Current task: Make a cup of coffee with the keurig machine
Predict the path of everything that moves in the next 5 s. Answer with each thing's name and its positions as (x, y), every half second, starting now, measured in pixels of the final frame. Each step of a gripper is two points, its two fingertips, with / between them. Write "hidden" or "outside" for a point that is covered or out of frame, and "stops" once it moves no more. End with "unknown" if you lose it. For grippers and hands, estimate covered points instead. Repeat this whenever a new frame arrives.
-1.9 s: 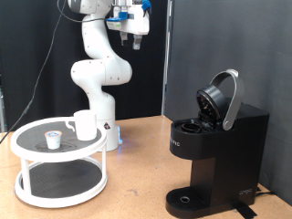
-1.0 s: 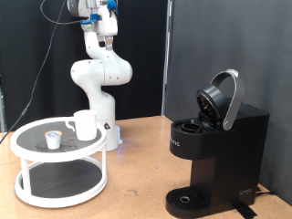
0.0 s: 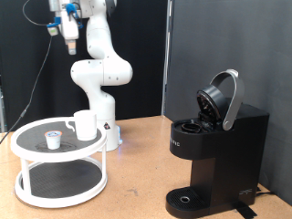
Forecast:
white coffee pod with orange rim: (53, 139) (53, 139) (53, 139) (53, 139) (53, 139) (53, 139) (53, 139) (53, 139) (53, 138) (53, 131) (56, 120)
gripper: (70, 51)/(72, 54) (65, 54)/(67, 56) (61, 77)/(63, 80) (58, 100)/(59, 105) (55, 115)/(55, 121) (54, 124)/(55, 132) (54, 132)/(55, 139) (53, 135)/(54, 143) (53, 137)/(54, 141) (52, 128)/(53, 131) (53, 120)/(54, 123)

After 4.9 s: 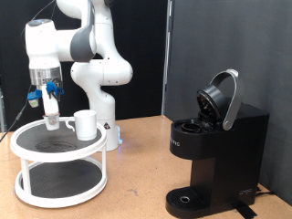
white coffee pod with orange rim: (52, 122) (76, 115) (96, 106) (114, 99) (128, 95) (148, 90) (167, 87) (175, 91) (183, 100) (188, 114) (190, 123)
gripper: (52, 120)/(52, 123) (75, 115)/(75, 116) (87, 111)/(88, 112) (117, 97)/(120, 98) (123, 94)/(127, 96) (145, 89)/(150, 91) (167, 83)/(174, 85) (175, 85)/(181, 86) (180, 97)/(186, 100) (185, 112)/(191, 115) (185, 120)/(191, 124)

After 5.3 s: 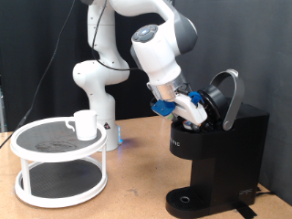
gripper: (184, 121)/(192, 126) (182, 118)/(196, 126) (180, 109)/(194, 116) (183, 96)/(197, 100) (186, 66)/(201, 68) (192, 58)/(206, 58) (214, 49)/(228, 50) (230, 52)/(246, 54) (236, 58)/(248, 60) (239, 66)/(241, 66) (239, 72)/(239, 72)

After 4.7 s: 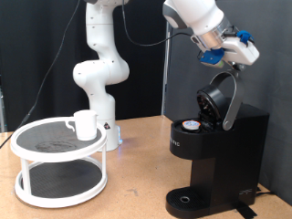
black Keurig lid with silver handle: (220, 100) (219, 100) (220, 100) (220, 100) (220, 100) (220, 100) (220, 100) (220, 100) (219, 100) (214, 101) (207, 105)
gripper: (239, 69)/(239, 69) (238, 71)/(238, 71) (222, 72)/(222, 72) (212, 86)/(212, 86) (220, 76)/(220, 76) (235, 61)/(235, 61) (239, 62)/(239, 62) (237, 71)/(237, 71) (236, 74)/(236, 74) (230, 73)/(230, 73) (212, 85)/(212, 85)

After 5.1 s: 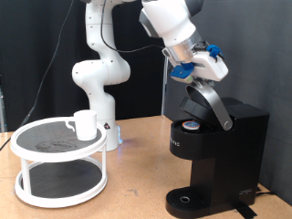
black Keurig lid with silver handle: (205, 106) (204, 107) (204, 109) (201, 114) (200, 117) stops
gripper: (209, 86)/(209, 86) (204, 87)/(204, 87) (199, 89)/(199, 89) (192, 96)/(192, 96) (186, 104)/(186, 104) (184, 109)/(184, 109) (188, 110)/(188, 110) (190, 108)/(190, 108) (195, 105)/(195, 105) (194, 94)/(194, 94) (189, 89)/(189, 89)

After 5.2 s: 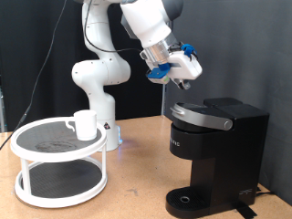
gripper: (185, 88)/(185, 88) (177, 92)/(177, 92) (176, 103)/(176, 103) (176, 105)/(176, 105) (174, 112)/(174, 112) (176, 111)/(176, 111) (183, 98)/(183, 98) (180, 94)/(180, 94) (176, 84)/(176, 84) (169, 82)/(169, 82) (149, 82)/(149, 82)

